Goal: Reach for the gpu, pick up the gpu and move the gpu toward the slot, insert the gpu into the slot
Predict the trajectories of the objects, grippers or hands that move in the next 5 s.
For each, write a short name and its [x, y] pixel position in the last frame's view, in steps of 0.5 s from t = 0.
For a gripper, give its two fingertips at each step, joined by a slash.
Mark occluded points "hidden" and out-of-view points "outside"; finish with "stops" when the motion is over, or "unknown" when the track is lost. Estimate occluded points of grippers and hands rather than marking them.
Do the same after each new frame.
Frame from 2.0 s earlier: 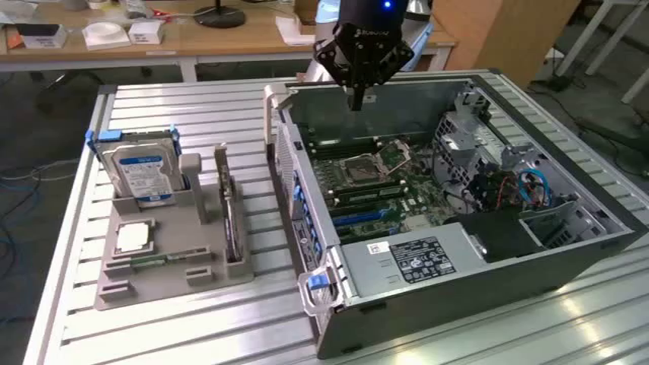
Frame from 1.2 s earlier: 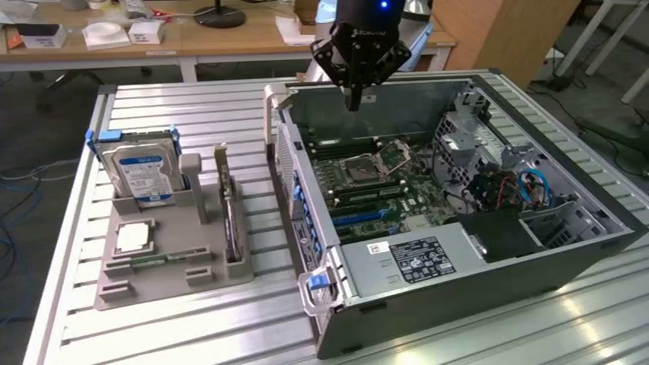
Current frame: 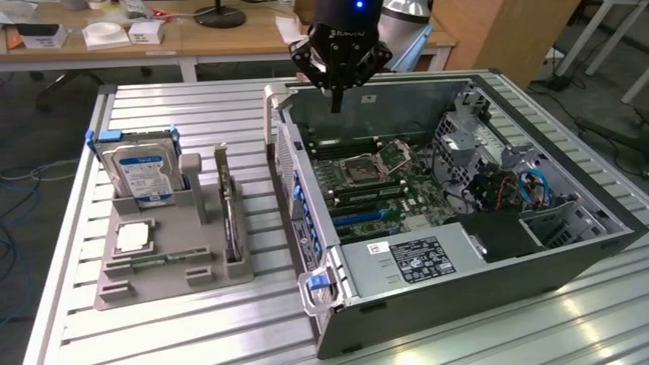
gripper: [332, 110]/[332, 110] [325, 111]/[325, 111] [316, 112]/[316, 112] [304, 113]/[304, 113] [290, 115]/[290, 115] [276, 116]/[276, 116] [260, 118]/[260, 118] [244, 120]/[244, 120] [229, 122]/[229, 122] [215, 124]/[215, 124] [205, 125]/[205, 125]

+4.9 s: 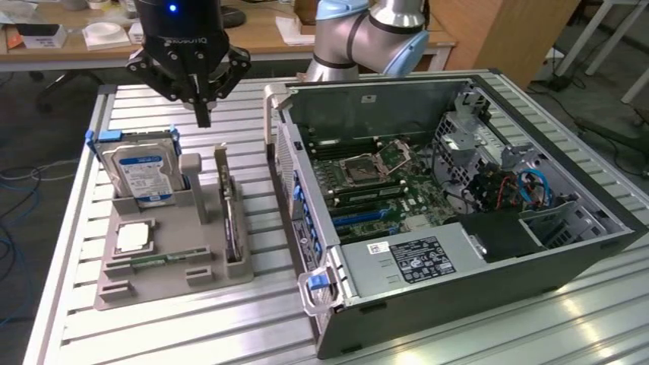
gripper: [206, 125]/[206, 125] [205, 125]/[205, 125] [205, 125]/[205, 125] [205, 125]/[205, 125] [211, 125]/[199, 126] [220, 124]/[189, 126] [219, 124]/[188, 127] [219, 128]/[188, 132] [220, 137]/[190, 141] [222, 144]/[192, 149] [226, 150]/[196, 154]

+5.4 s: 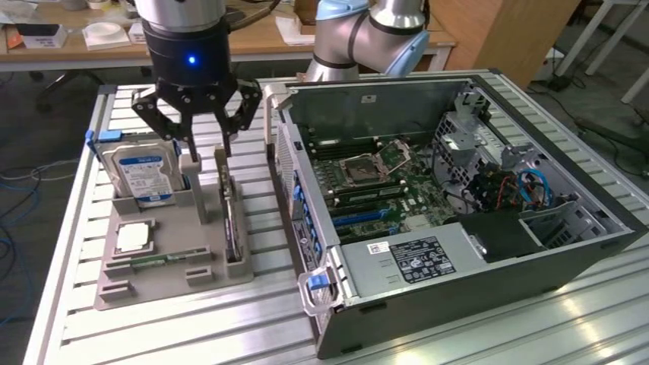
gripper: [227, 156]/[197, 161] [228, 165]/[199, 170] [229, 170]/[200, 175] [229, 175]/[200, 179] [229, 181]/[201, 186] [233, 187]/[204, 192] [234, 195]/[206, 200] [235, 200]/[207, 205] [237, 203]/[210, 208] [241, 205]/[214, 210] [242, 208]/[215, 212]

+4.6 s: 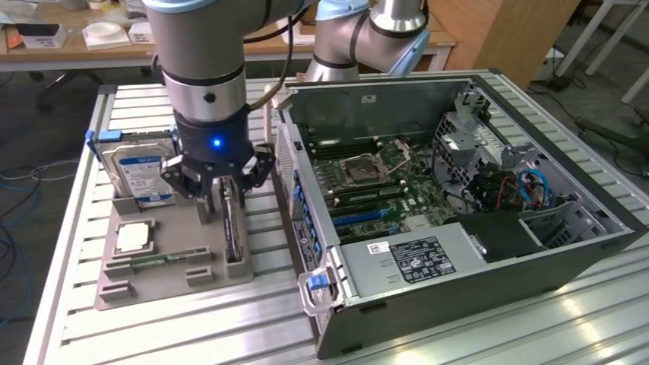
gripper: [241, 206]/[214, 211] [242, 208]/[215, 212] [242, 211]/[216, 214] [242, 214]/[216, 217] stops

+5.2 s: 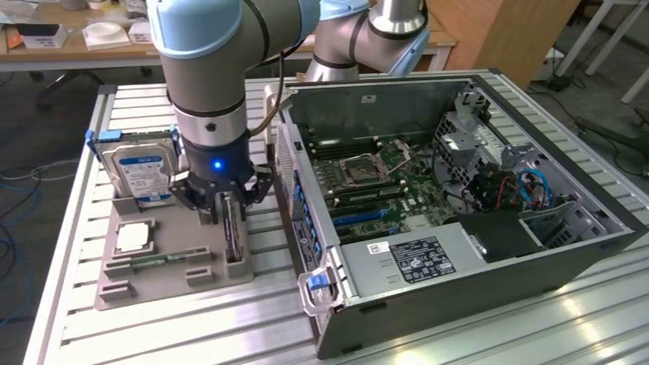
graphics card: [229, 213] [229, 213] [229, 213] [229, 213] [229, 213] [229, 211] [228, 209] [227, 204] [226, 197] [225, 191] [224, 186]
gripper: [243, 218]/[218, 221] [243, 218]/[218, 221] [238, 219]/[222, 221] [236, 219]/[225, 221] [236, 219]/[225, 221] [236, 219]/[225, 221] [235, 215]/[224, 216] [234, 209]/[223, 210] [233, 200]/[221, 202] [232, 193]/[220, 194] [231, 188]/[219, 189]

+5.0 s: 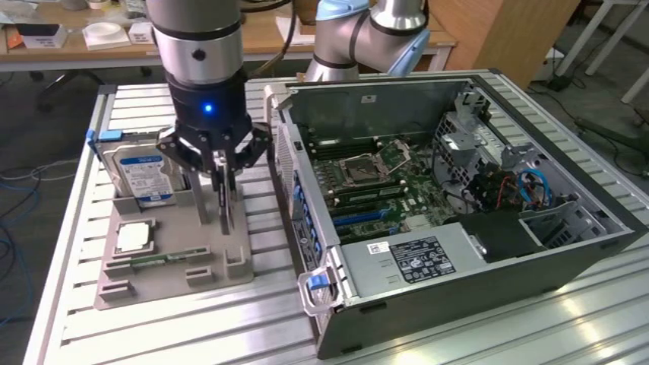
graphics card: [224, 186] [223, 179] [221, 169] [219, 159] [217, 148] [215, 138] [217, 132] [221, 131] [239, 129] [257, 127] [272, 125]
gripper: [231, 188]/[219, 189] [230, 181]/[218, 182] [229, 170]/[216, 171] [227, 158]/[214, 159] [226, 148]/[212, 149] [224, 136]/[210, 137] [223, 131]/[209, 131] [228, 130]/[213, 131] [245, 128]/[231, 129] [262, 127]/[248, 127] [275, 125]/[262, 126]

